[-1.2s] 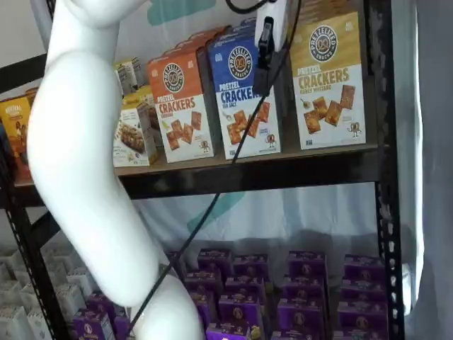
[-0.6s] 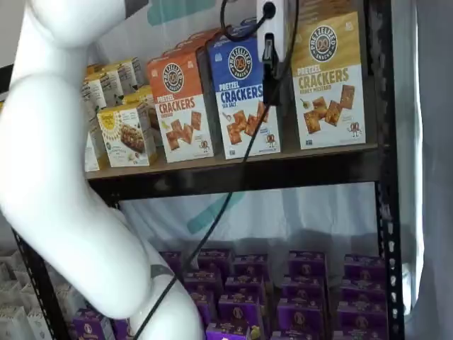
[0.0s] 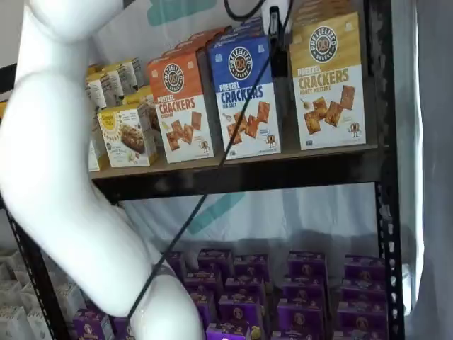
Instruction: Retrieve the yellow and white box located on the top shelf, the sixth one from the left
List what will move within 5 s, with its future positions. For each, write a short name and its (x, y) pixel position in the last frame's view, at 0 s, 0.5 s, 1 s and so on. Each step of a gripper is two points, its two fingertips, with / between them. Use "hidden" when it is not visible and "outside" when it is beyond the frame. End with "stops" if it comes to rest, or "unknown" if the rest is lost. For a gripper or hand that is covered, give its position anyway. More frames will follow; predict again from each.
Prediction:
black two-finger gripper: (279, 76)/(282, 76) (278, 53)/(281, 56) (281, 43)/(285, 46) (287, 42)/(290, 44) (293, 41)/(296, 43) (299, 44)/(302, 45) (304, 49)/(307, 50) (307, 50)/(310, 51) (310, 53)/(313, 53) stops

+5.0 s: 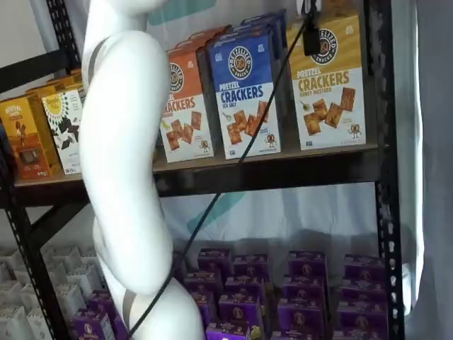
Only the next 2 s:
yellow and white pretzel cracker box: (328, 84) (325, 85) (318, 85) (309, 97) (300, 116)
black two-finger gripper: (311, 55)/(314, 55) (309, 54)/(312, 54) (302, 53)/(305, 53) (291, 64)/(294, 64) (279, 84)/(283, 83)

